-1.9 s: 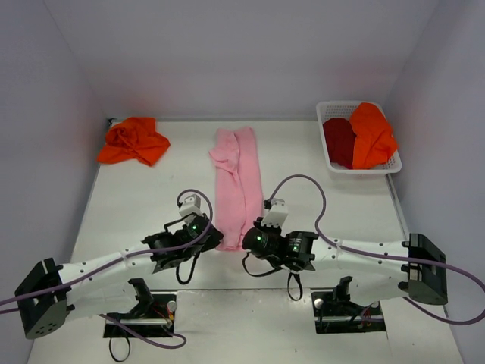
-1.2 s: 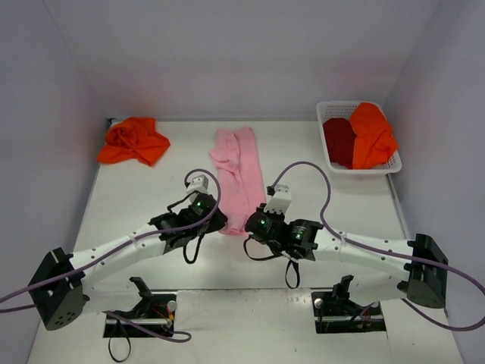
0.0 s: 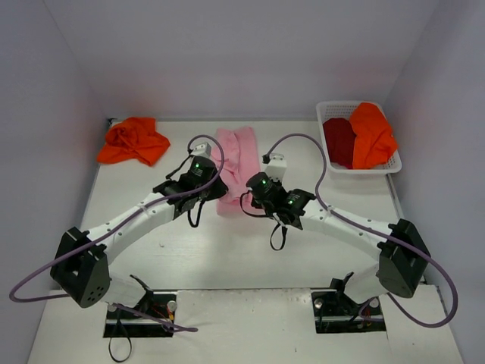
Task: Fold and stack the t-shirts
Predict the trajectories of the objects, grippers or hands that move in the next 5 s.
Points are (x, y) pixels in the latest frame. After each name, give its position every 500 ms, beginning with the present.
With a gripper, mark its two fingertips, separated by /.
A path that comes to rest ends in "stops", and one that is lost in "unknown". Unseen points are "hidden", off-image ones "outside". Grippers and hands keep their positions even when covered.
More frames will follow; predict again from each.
left gripper: (228, 189)/(227, 193) (229, 190)/(227, 193) (226, 186)/(224, 189) (227, 180)/(226, 183) (227, 180)/(226, 182) (227, 180)/(226, 182) (227, 177)/(226, 180) (226, 165)/(228, 175) (219, 141)/(234, 167) (211, 143)/(228, 168) (202, 145)/(220, 170)
right gripper: (252, 202)/(255, 202) (255, 196)/(258, 196) (253, 193)/(256, 193) (254, 187)/(257, 187) (253, 184)/(256, 184) (252, 184)/(255, 184) (252, 180)/(255, 180) (250, 178)/(262, 178) (246, 175)/(280, 173) (241, 182)/(277, 180) (231, 196)/(265, 193)

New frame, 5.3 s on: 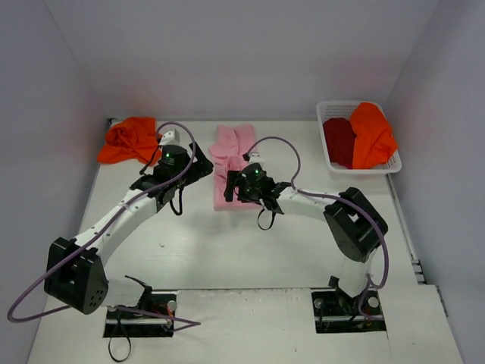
pink t-shirt: (236, 168) (236, 168) (236, 168) (236, 168) (239, 158) stops
left gripper: (194, 143)/(212, 168) (189, 145)/(207, 171) (184, 148)/(202, 174) (180, 149)/(199, 174) (177, 150)/(197, 174) (177, 150)/(198, 175) (178, 151)/(199, 176) (182, 153)/(203, 177) (196, 159)/(215, 183) (209, 164)/(227, 189) (217, 166)/(233, 190)
right gripper: (227, 200)/(261, 197) (225, 194)/(258, 191) (222, 188)/(255, 185) (220, 180)/(252, 177) (225, 164)/(257, 162) (224, 164)/(256, 161) (228, 156)/(261, 153) (233, 153)/(268, 150) (244, 171)/(278, 169) (255, 189)/(288, 188) (259, 198)/(291, 198)

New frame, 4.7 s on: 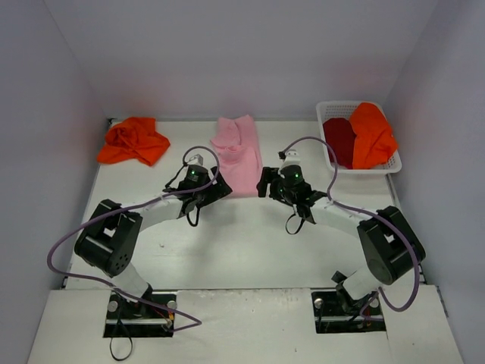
pink t-shirt: (239, 158) (239, 158) (239, 158) (239, 158) (239, 158) (239, 158) (241, 164) (244, 175) (248, 187) (251, 199) (251, 199)
left gripper: (215, 167)/(232, 191) (218, 165)/(234, 189) (221, 162)/(237, 187) (223, 161)/(238, 186) (221, 161)/(237, 185) (219, 161)/(235, 185) (215, 165)/(231, 190) (211, 167)/(227, 192) (207, 167)/(223, 192) (202, 166)/(219, 191) (189, 167)/(209, 190)
right gripper: (260, 196)/(293, 196) (258, 199)/(290, 199) (256, 201)/(288, 202) (255, 201)/(283, 202) (256, 200)/(275, 200) (259, 198)/(265, 199) (260, 205)/(263, 206) (260, 219)/(269, 219) (260, 238)/(280, 236) (258, 252)/(288, 251) (244, 240)/(271, 250)

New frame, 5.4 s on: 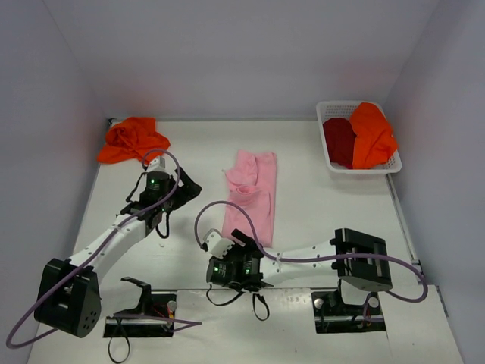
pink t-shirt: (251, 199) (251, 199) (251, 199) (251, 199) (251, 197) (252, 196) (252, 195) (252, 195) (251, 194) (251, 191) (251, 187)
left gripper: (180, 167)/(202, 190) (178, 168)/(200, 190) (173, 167)/(197, 189) (171, 166)/(195, 188) (170, 167)/(194, 189) (168, 167)/(193, 189) stops
right gripper: (235, 231)/(259, 249) (230, 232)/(259, 245) (224, 237)/(254, 245) (222, 239)/(252, 244) (228, 228)/(257, 237) (230, 226)/(258, 235) (229, 231)/(253, 237) (232, 234)/(246, 238) (235, 230)/(242, 233) (237, 223)/(240, 224) (238, 209)/(241, 211)

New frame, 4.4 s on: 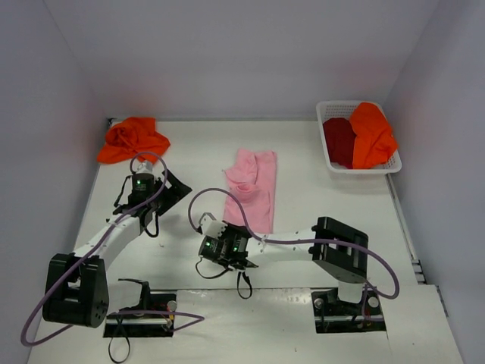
pink t-shirt: (251, 193) (251, 188) (251, 183) (251, 179) (251, 175) (251, 170) (248, 165) (248, 165) (248, 163) stops
right gripper: (236, 226)/(240, 227) (237, 213)/(241, 214) (239, 199)/(243, 200) (241, 184)/(244, 186) (242, 170)/(246, 172) (244, 157)/(247, 159) (242, 151)/(245, 153) (246, 149)/(249, 151) (246, 149)/(249, 152) (248, 149)/(252, 151) (252, 149)/(255, 151)

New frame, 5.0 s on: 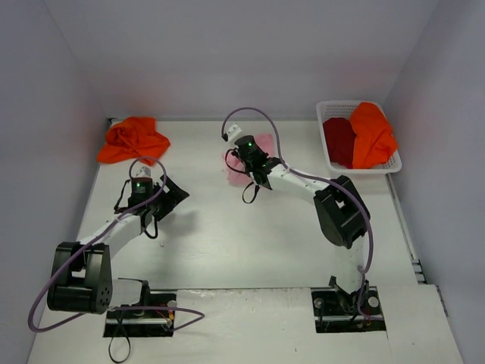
pink t-shirt: (250, 161) (243, 172) (236, 184) (228, 195) (228, 190) (228, 181) (230, 173) stops
left gripper: (164, 174)/(189, 195) (161, 176)/(187, 196) (157, 177)/(184, 197) (154, 178)/(182, 198) (157, 178)/(185, 198) (160, 176)/(187, 197) stops
right gripper: (252, 149)/(255, 151) (243, 170)/(246, 173) (234, 192)/(237, 194) (225, 214)/(228, 216) (226, 185)/(229, 187) (229, 163)/(232, 165) (223, 153)/(236, 145) (208, 158)/(239, 131) (206, 163)/(239, 136) (199, 169)/(231, 142) (198, 167)/(229, 141)

